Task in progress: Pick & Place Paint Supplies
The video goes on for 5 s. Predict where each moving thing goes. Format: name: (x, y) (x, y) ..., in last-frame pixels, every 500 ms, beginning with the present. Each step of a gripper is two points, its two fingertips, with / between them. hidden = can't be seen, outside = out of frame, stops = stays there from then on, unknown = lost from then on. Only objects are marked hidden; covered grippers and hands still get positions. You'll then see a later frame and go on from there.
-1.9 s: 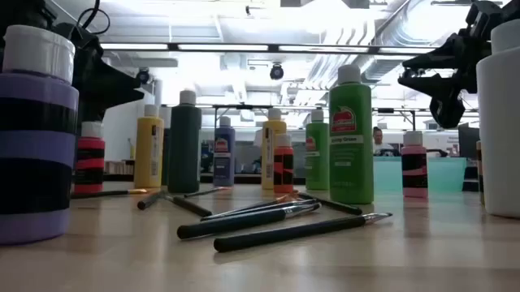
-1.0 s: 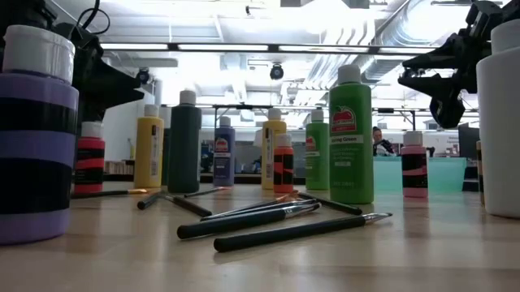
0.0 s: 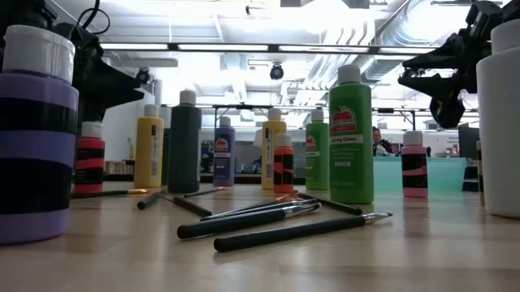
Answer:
pink paint bottle with black stripes: (414, 165) (414, 165) (414, 165) (414, 165) (414, 165) (414, 165) (415, 165) (418, 164) (419, 128) (415, 114) (405, 133)
robot's right gripper: (401, 70)/(398, 84) (401, 70)/(398, 84) (399, 63)/(397, 77) (411, 73)/(416, 85) (401, 103)/(415, 113) (397, 126)/(424, 133) (401, 145)/(429, 146) (410, 145)/(423, 145) (416, 108)/(428, 109) (413, 99)/(422, 99) (403, 120)/(412, 118)

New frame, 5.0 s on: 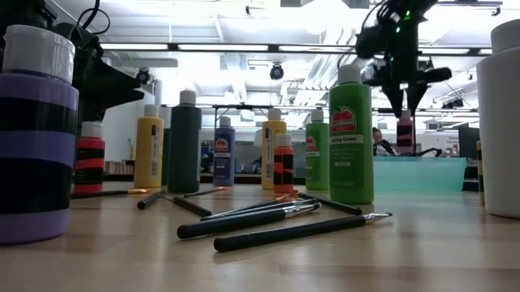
pink paint bottle with black stripes: (405, 133) (400, 146) (396, 160) (417, 154) (440, 154) (443, 163) (445, 165) (448, 166) stops
robot's right gripper: (403, 120)/(412, 118) (400, 144)/(409, 142) (392, 146)/(402, 145) (415, 137)/(426, 134) (436, 142)/(449, 139) (439, 149)/(452, 146) (437, 150)/(458, 145) (436, 136)/(462, 132) (449, 112)/(475, 112) (478, 122)/(506, 124) (478, 125)/(515, 127)

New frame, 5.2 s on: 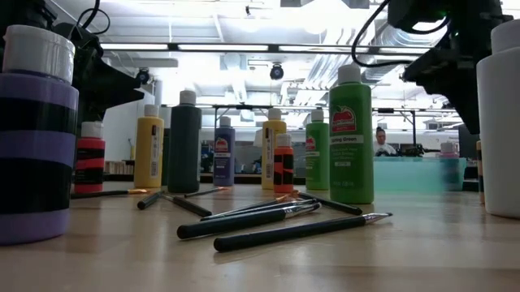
yellow paint bottle with black stripes: (491, 166) hidden hidden (403, 110) (385, 125) (398, 143) (399, 158) (400, 167) (400, 175) hidden hidden
robot's right gripper: (479, 136)/(516, 136) (488, 139)/(511, 138) (476, 130)/(494, 130) (391, 90)/(402, 92) (385, 111)/(396, 110) (394, 134)/(405, 133) (395, 144)/(406, 143) (395, 145)/(409, 144) (393, 145)/(412, 143) (386, 128)/(406, 127) (428, 82)/(450, 82)

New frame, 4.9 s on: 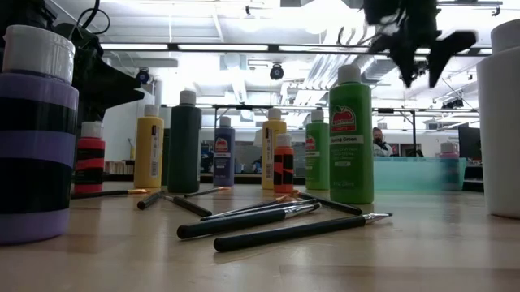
magenta paint bottle with black stripes: hidden hidden hidden hidden hidden hidden hidden (454, 105) (425, 117) (428, 136) (432, 149)
robot's right gripper: (415, 87)/(437, 86) outside outside outside outside outside outside (451, 84)/(465, 84) (423, 98)/(436, 99) (423, 122)/(435, 121) (430, 136)/(443, 133)

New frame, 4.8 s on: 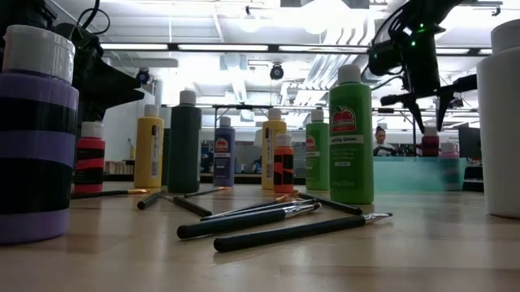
magenta paint bottle with black stripes: (431, 148) (435, 152) (439, 156) (440, 157) (440, 157) (440, 160) (440, 163) (444, 166) (450, 166) stops
robot's right gripper: (428, 132)/(440, 130) (433, 141)/(446, 139) (437, 143)/(452, 139) (438, 142)/(453, 139) (438, 142)/(452, 139) (438, 147)/(453, 144) (436, 147)/(451, 144) (435, 147)/(451, 144) (420, 145)/(446, 142) (426, 117)/(453, 117) (452, 93)/(479, 96)

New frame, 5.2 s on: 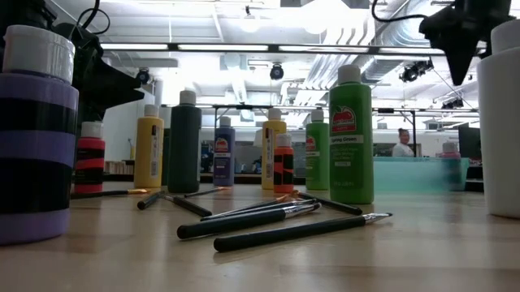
red paint bottle with black stripes: hidden hidden hidden hidden hidden hidden hidden hidden (466, 99) (445, 121) (424, 143)
robot's right gripper: (462, 87)/(491, 91) outside outside outside outside outside outside outside (477, 76)/(493, 80) (403, 98)/(415, 102) (414, 129)/(427, 129)

